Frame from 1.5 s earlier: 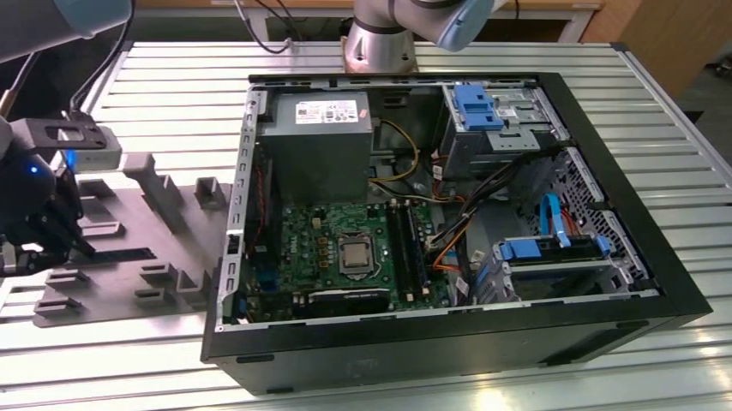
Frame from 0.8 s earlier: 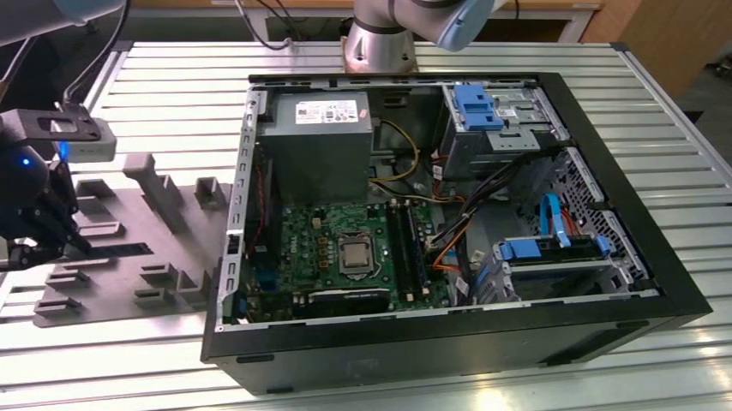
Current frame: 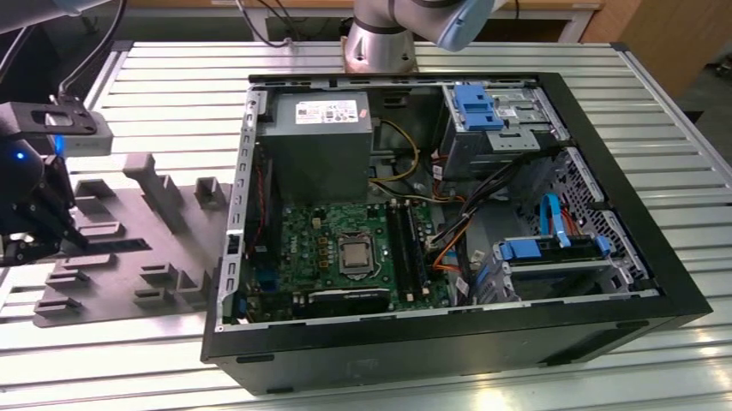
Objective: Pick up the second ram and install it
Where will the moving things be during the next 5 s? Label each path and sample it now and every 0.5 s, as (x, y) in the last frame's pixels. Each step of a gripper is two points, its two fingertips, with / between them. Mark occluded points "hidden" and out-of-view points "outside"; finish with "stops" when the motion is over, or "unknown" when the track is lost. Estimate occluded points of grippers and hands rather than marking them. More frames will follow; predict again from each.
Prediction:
RAM stick: (89, 249) (88, 246) (87, 243) (86, 240) (84, 237) (83, 235) (81, 232) (79, 229) (76, 226) (74, 222) (71, 219)
gripper: (76, 253)/(75, 255) (74, 251)/(74, 252) (74, 248)/(74, 249) (73, 245)/(73, 246) (72, 242)/(72, 243) (71, 240)/(71, 241) (69, 237)/(69, 238) (67, 234)/(67, 235) (65, 231)/(64, 232) (62, 227)/(62, 229) (59, 223)/(59, 225)

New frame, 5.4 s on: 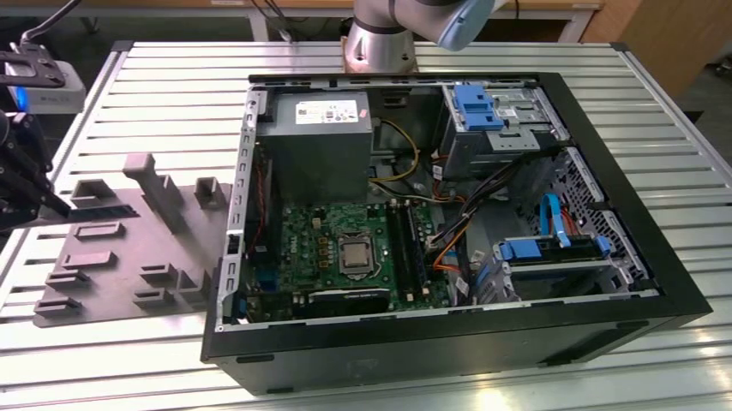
RAM stick: (69, 216) (66, 212) (63, 208) (60, 204) (58, 199) (54, 194) (50, 188) (46, 184) (43, 179) (40, 174) (37, 170)
gripper: (56, 220)/(56, 221) (53, 216)/(53, 218) (50, 212)/(50, 214) (47, 208)/(46, 209) (43, 204)/(43, 205) (39, 198)/(38, 199) (35, 193)/(35, 194) (31, 188)/(31, 190) (27, 183)/(27, 185) (24, 178)/(24, 180) (21, 174)/(20, 175)

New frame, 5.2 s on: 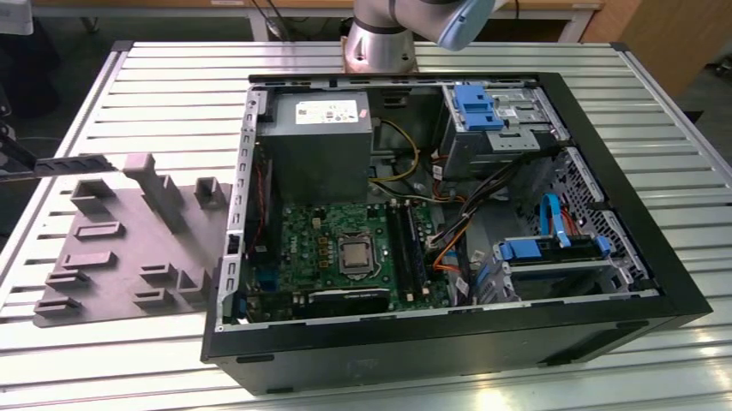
RAM stick: (35, 168) (33, 166) (30, 163) (28, 160) (26, 157) (25, 156) (25, 155) (24, 154) (25, 154) stops
gripper: (19, 173)/(19, 174) (16, 169)/(16, 171) (14, 167)/(13, 168) (11, 164)/(10, 165) (8, 162)/(8, 163) (5, 159)/(5, 160) (4, 158)/(4, 159) (5, 158)/(5, 159) (9, 158)/(8, 159) stops

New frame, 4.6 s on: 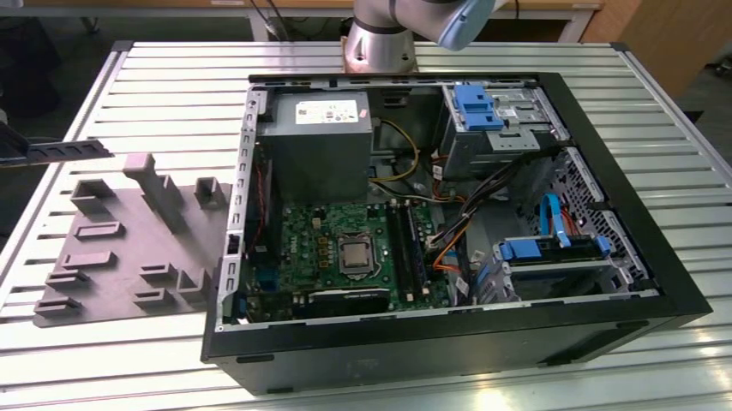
RAM stick: (27, 154) (31, 154) (35, 154) (39, 153) (44, 153) (49, 153) (53, 153) (57, 152) (58, 154) (61, 156) (67, 157)
gripper: (11, 158)/(10, 159) (15, 158)/(14, 159) (19, 157)/(18, 159) (22, 157)/(22, 159) (26, 157)/(26, 158) (31, 157)/(31, 158) (36, 156)/(36, 158) (39, 155)/(39, 156) (40, 155)/(39, 156) (41, 158)/(40, 159) (42, 162)/(42, 163)

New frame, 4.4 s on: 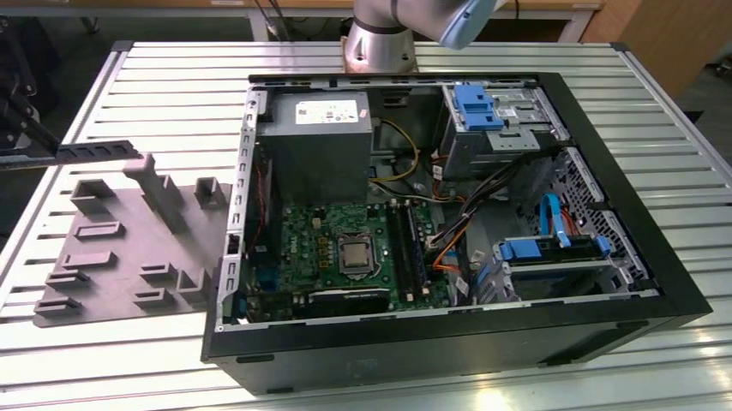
RAM stick: (60, 155) (66, 157) (72, 158) (78, 159) (84, 160) (93, 161) (102, 160) (111, 160) (119, 160) (127, 160) (136, 160)
gripper: (40, 157)/(40, 158) (42, 161)/(41, 162) (46, 163)/(46, 165) (55, 163)/(55, 164) (66, 162)/(65, 164) (76, 162)/(75, 163) (85, 162)/(85, 163) (95, 161)/(94, 162) (104, 161)/(103, 162) (112, 160)/(112, 162) (120, 160)/(119, 161)

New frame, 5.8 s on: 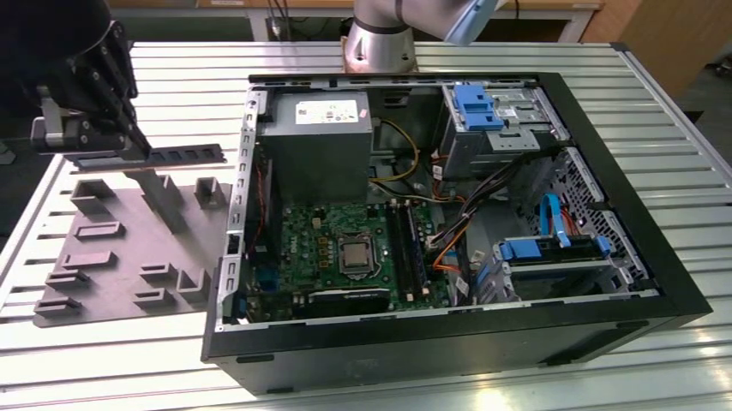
RAM stick: (150, 159) (159, 158) (169, 158) (177, 158) (185, 157) (193, 156) (200, 156) (206, 156) (213, 155) (218, 155) (224, 155)
gripper: (133, 159)/(133, 161) (143, 159)/(143, 160) (152, 158)/(152, 160) (161, 158)/(161, 159) (170, 158)/(170, 159) (179, 157)/(179, 159) (186, 157)/(186, 158) (193, 157)/(193, 158) (198, 156)/(198, 158) (204, 156)/(204, 157) (209, 156)/(209, 157)

